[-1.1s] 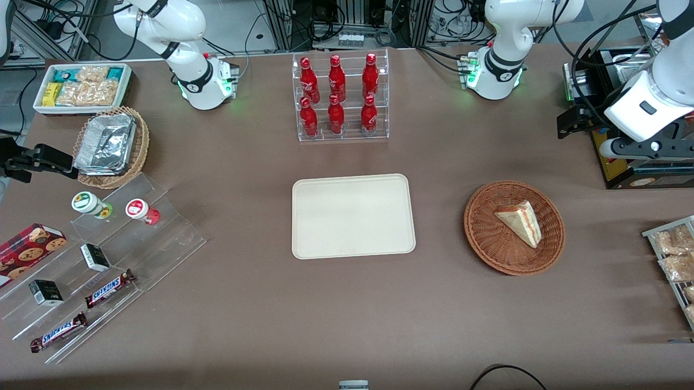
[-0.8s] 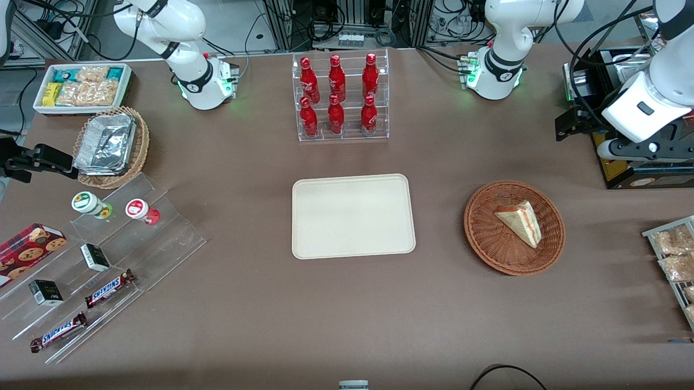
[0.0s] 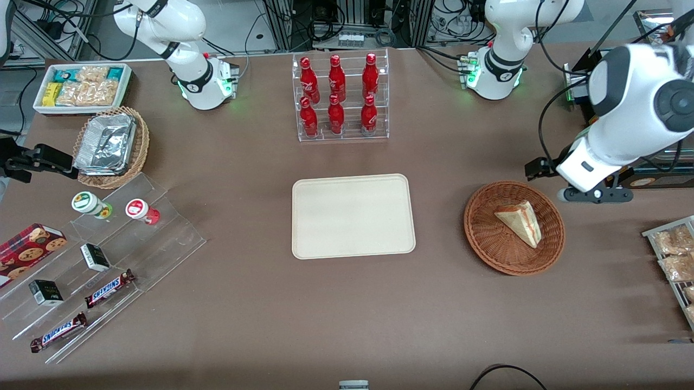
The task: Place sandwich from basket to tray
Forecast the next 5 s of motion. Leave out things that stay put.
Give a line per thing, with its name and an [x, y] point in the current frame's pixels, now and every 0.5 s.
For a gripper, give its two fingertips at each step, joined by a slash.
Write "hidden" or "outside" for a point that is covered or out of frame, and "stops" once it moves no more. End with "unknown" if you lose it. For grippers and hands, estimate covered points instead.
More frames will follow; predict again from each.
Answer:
wedge sandwich: [520, 222] [520, 222] [520, 222] [520, 222] [520, 222] [521, 222] [520, 220] [482, 215] [423, 213] [371, 212] [359, 214]
gripper: [531, 178]/[568, 178] [531, 197]/[563, 187] [527, 211]/[551, 193] [521, 216]/[544, 198] [513, 220]/[535, 202] [513, 220]/[530, 206] [522, 211]/[528, 206] [482, 200]/[487, 198] [416, 194]/[421, 193] [368, 197]/[373, 197] [357, 201]/[362, 201]

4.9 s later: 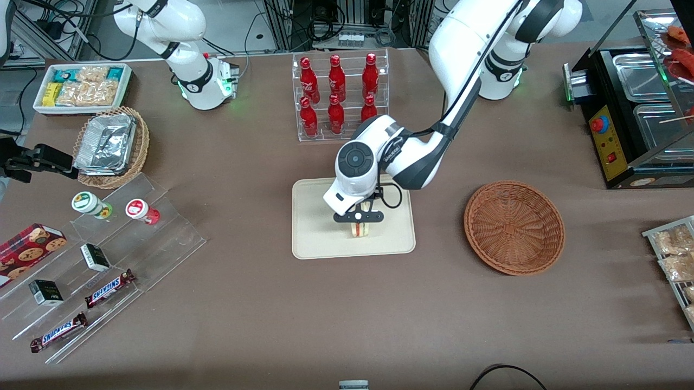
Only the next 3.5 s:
gripper: [358, 200]/[362, 200] [356, 203]/[361, 203] [355, 205]/[361, 204] [341, 200]/[368, 198] [352, 186]/[387, 184] [403, 186]/[441, 186] [468, 183]/[509, 185] [512, 168]/[554, 168]

